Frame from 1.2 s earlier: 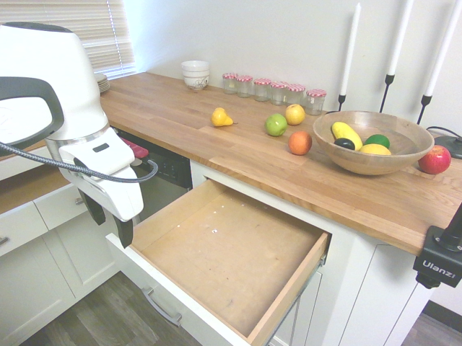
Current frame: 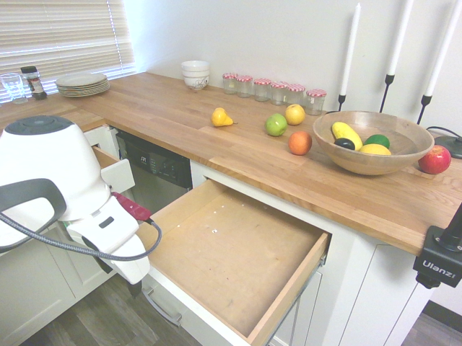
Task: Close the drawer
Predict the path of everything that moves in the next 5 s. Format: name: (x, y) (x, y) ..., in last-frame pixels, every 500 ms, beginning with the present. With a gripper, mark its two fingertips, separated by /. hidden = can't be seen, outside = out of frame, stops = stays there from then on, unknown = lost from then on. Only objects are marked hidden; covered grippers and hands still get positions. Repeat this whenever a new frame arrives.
wooden drawer with white front: (219, 259) (219, 259) (219, 259) (219, 259) (219, 259) (219, 259) (219, 259) (224, 257) (230, 254) (238, 247) (245, 240)
gripper: (137, 293)/(112, 273) (144, 332)/(120, 310) outside/(122, 328) outside/(126, 329) outside/(131, 325) (151, 340)/(137, 328) (147, 336)/(144, 333) (156, 326)/(156, 326) (175, 311)/(175, 311) (192, 293)/(192, 293) (203, 279)/(203, 279)

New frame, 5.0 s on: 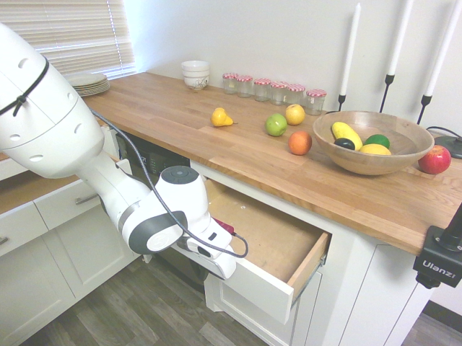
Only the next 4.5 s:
wooden drawer with white front: (245, 240) (250, 236) (254, 231) (258, 228) (260, 226) stops
gripper: (203, 279)/(203, 279) (216, 266)/(216, 266) (229, 256)/(229, 256) (240, 248)/(240, 248) (245, 241)/(245, 241) (250, 239)/(250, 239) (251, 239)/(251, 239) (250, 240)/(250, 240) (233, 260)/(231, 258) (203, 284)/(190, 274)

